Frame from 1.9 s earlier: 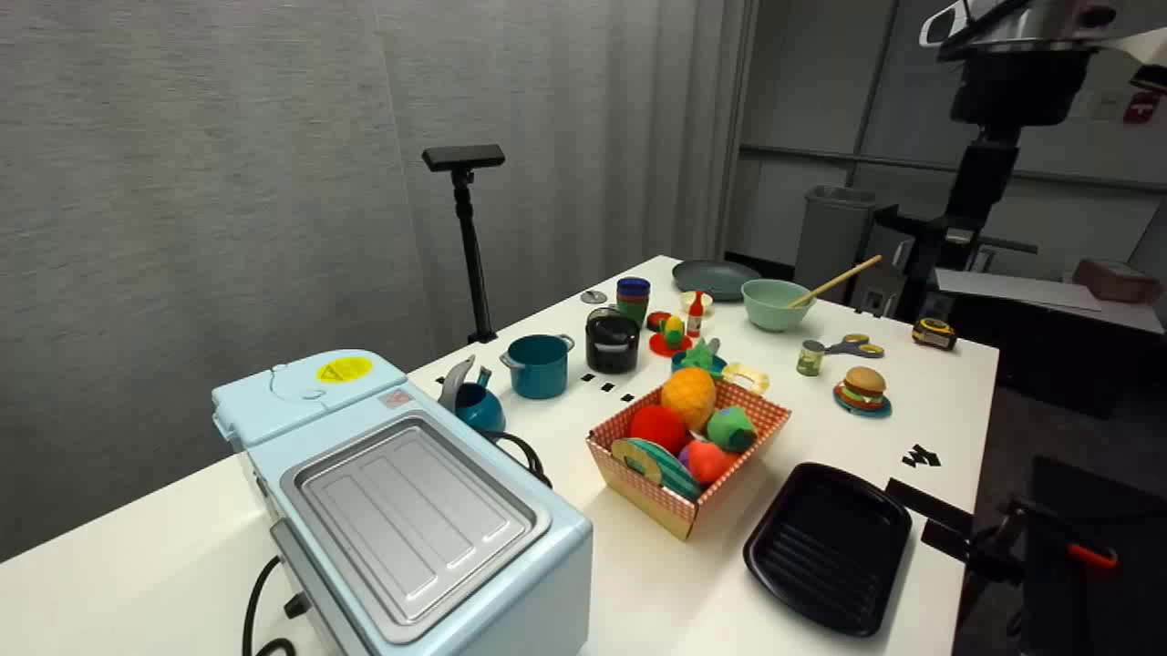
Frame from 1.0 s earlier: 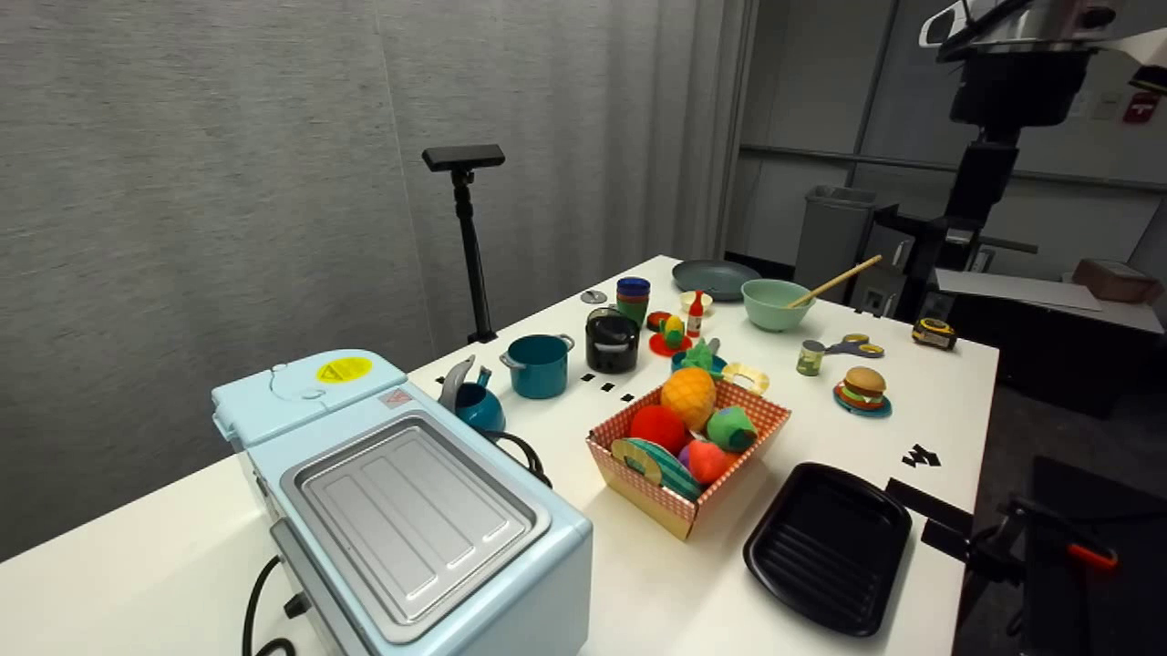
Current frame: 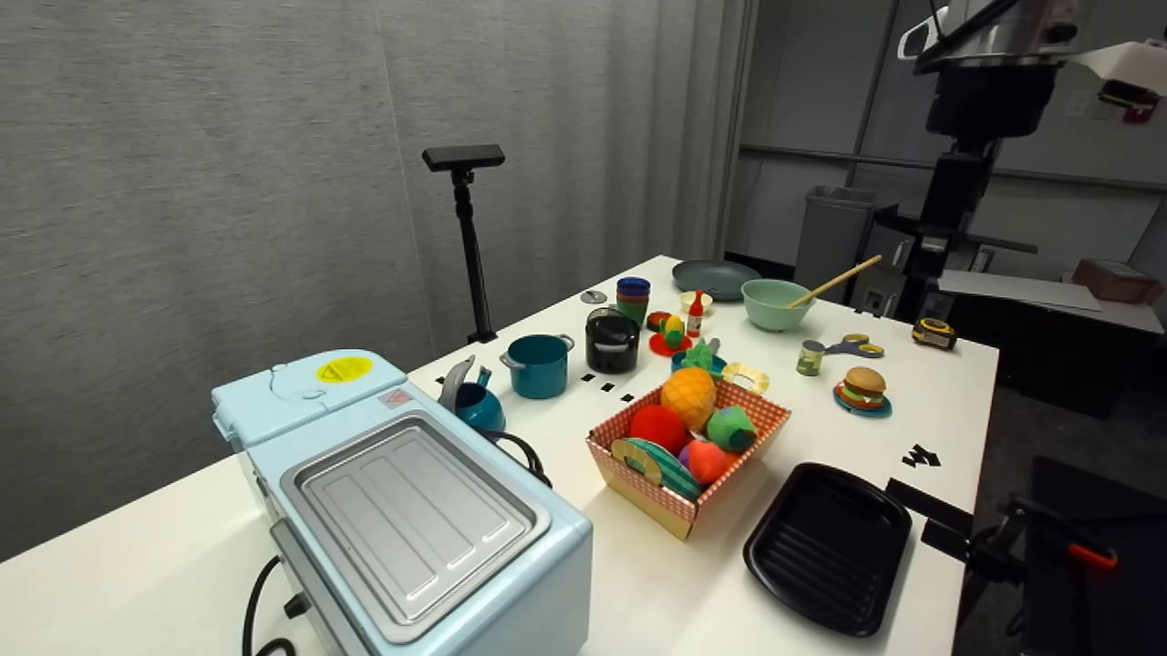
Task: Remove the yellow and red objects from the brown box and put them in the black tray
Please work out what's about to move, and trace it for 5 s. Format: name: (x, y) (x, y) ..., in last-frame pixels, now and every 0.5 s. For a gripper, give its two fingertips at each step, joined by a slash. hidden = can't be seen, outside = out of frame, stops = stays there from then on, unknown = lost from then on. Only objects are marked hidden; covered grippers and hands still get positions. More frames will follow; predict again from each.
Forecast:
gripper: (944, 248)/(927, 271) (939, 256)/(921, 280) (879, 276)/(842, 295) (872, 284)/(832, 302) (781, 301)/(727, 305) (757, 305)/(703, 307) (757, 325)/(702, 327) (738, 335)/(684, 337) (731, 333)/(677, 334) (730, 335)/(677, 336) (714, 383)/(662, 388)

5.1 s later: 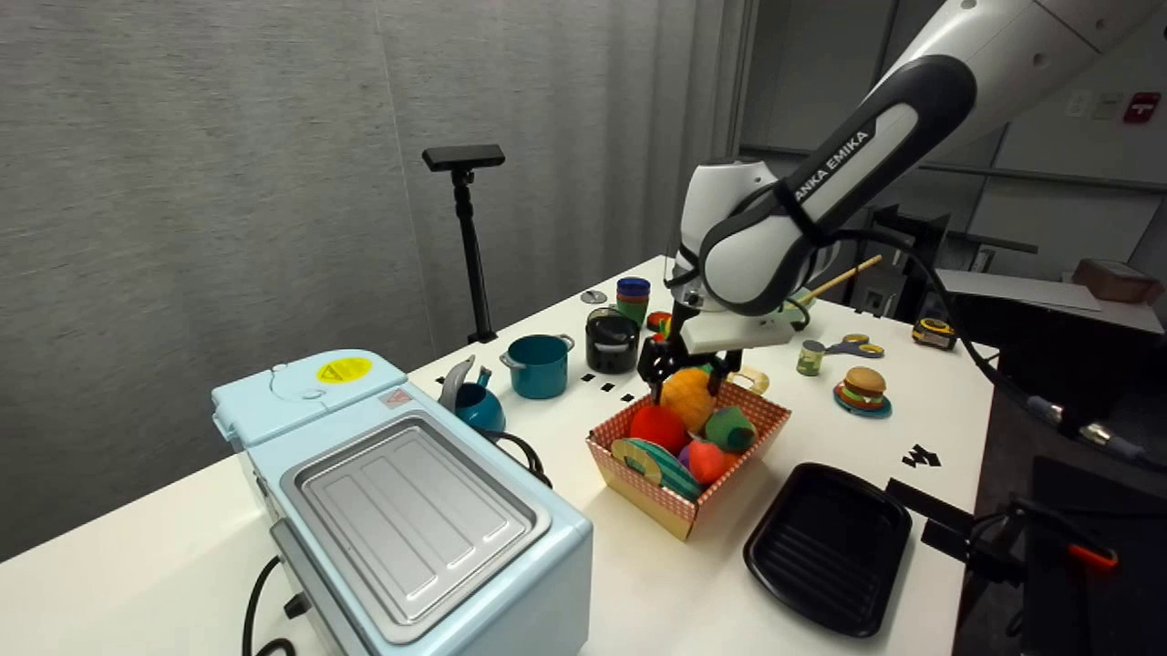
yellow plush pineapple: (689, 392) (684, 390) (686, 390) (691, 383) (706, 367) (733, 369) (781, 405) (829, 441) (848, 464) (841, 475) (834, 487)
red plush tomato: (658, 432) (656, 430) (655, 428) (658, 420) (667, 406) stops
brown box with checkered lining: (687, 456) (684, 452) (682, 450) (685, 441) (695, 428) stops
gripper: (711, 393)/(659, 400) (703, 388)/(652, 397) (704, 386)/(656, 395) (700, 384)/(678, 387) (712, 366)/(703, 367) (738, 347)/(729, 349) (808, 372)/(800, 376) (851, 426)/(844, 432) (862, 456)/(851, 468) (852, 428)/(821, 459) (852, 420)/(817, 456)

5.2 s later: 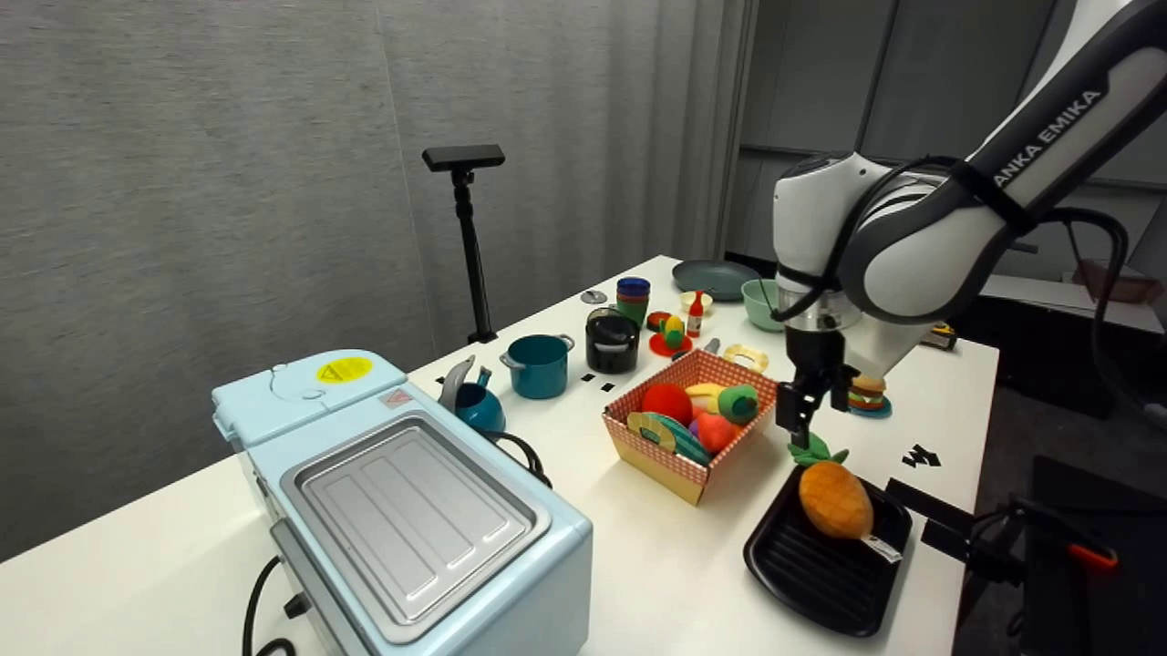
gripper: (838, 410)/(803, 444) (776, 374)/(739, 404) (710, 366)/(669, 392) (687, 370)/(644, 393) (685, 361)/(643, 379) (685, 368)/(644, 387) (688, 353)/(647, 372) (706, 373)/(666, 395) (697, 403)/(657, 429) (688, 412)/(649, 439) (678, 425)/(659, 439)

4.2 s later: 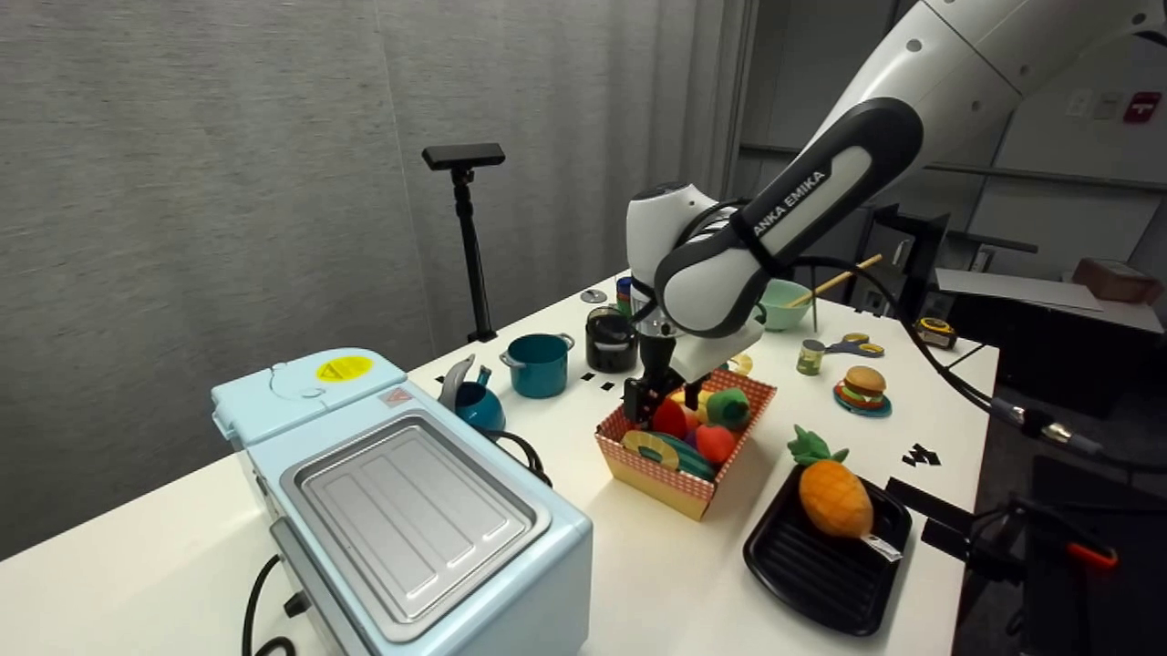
red plush tomato: (662, 421) (660, 422) (658, 422) (658, 419) (677, 358) (735, 341) (800, 381) (828, 429) (837, 469) (826, 484) (834, 530)
gripper: (691, 410)/(651, 436) (684, 418)/(653, 440) (674, 429)/(663, 437) (672, 428)/(665, 432) (695, 363)/(689, 367) (748, 338)/(742, 342) (822, 379)/(816, 384) (849, 429)/(845, 435) (857, 466)/(855, 474) (845, 478)/(841, 490) (841, 457)/(826, 493)

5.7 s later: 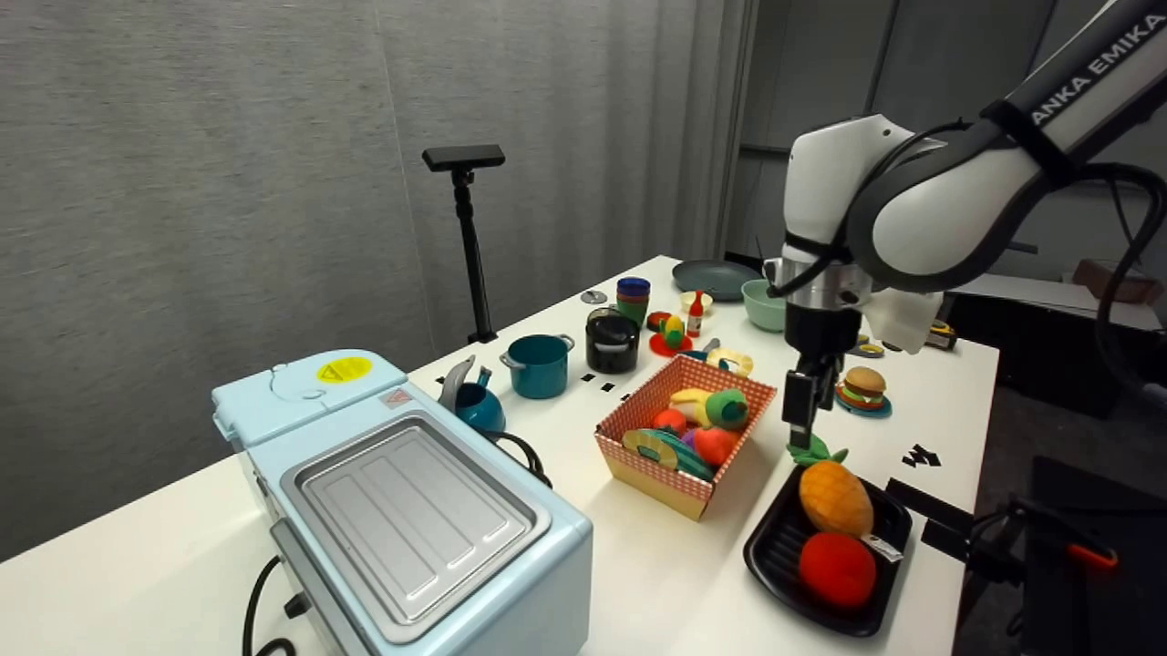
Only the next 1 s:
gripper: (822, 408)/(802, 443) (788, 345)/(760, 370) (783, 312)/(753, 331)

